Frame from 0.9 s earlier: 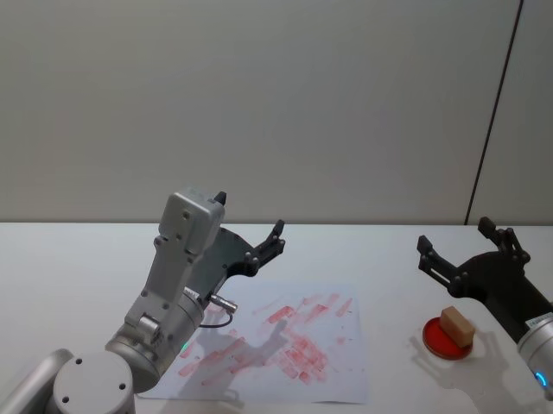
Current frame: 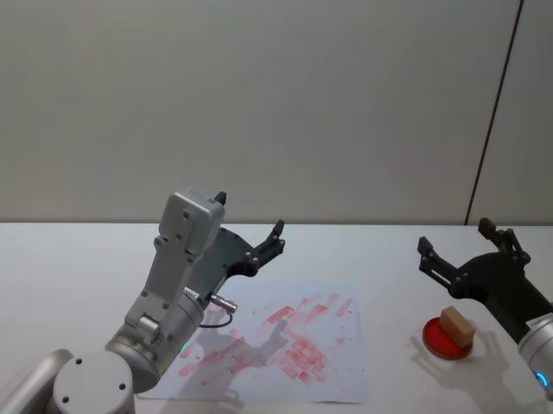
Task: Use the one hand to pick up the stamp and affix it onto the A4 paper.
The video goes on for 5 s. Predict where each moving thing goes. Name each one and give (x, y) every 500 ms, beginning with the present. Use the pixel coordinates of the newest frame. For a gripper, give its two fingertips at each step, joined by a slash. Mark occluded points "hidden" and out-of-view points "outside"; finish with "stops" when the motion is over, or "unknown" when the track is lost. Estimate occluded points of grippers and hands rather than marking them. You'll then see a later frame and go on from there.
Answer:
wooden block stamp: (457, 327) (457, 327) (457, 327) (457, 327) (457, 327) (458, 326) (441, 313) (418, 308) (386, 315) (354, 323) (340, 328)
robot's right gripper: (425, 244)/(481, 225) (429, 264)/(482, 244) (429, 295)/(477, 276) (430, 317)/(476, 298) (435, 325)/(470, 311) (451, 324)/(466, 318) (450, 315)/(460, 311) (409, 300)/(419, 294) (366, 306)/(374, 299) (345, 320)/(353, 313) (334, 330)/(343, 322)

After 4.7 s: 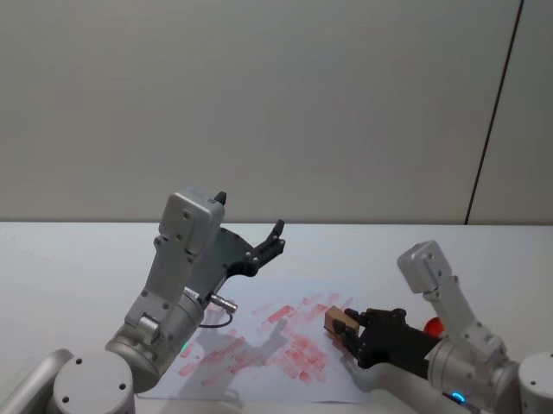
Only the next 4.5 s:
wooden block stamp: (341, 326) (339, 329) (336, 333) (341, 327) (377, 284) (418, 284) (433, 295) (440, 307) (443, 313) (446, 319)
robot's right gripper: (339, 324)/(347, 317) (333, 335)/(341, 327) (330, 342)/(338, 333) (332, 331)/(340, 322) (375, 287)/(384, 279) (418, 284)/(428, 277) (434, 298)/(444, 292) (437, 307)/(447, 301) (441, 311)/(450, 305) (443, 320)/(452, 314)

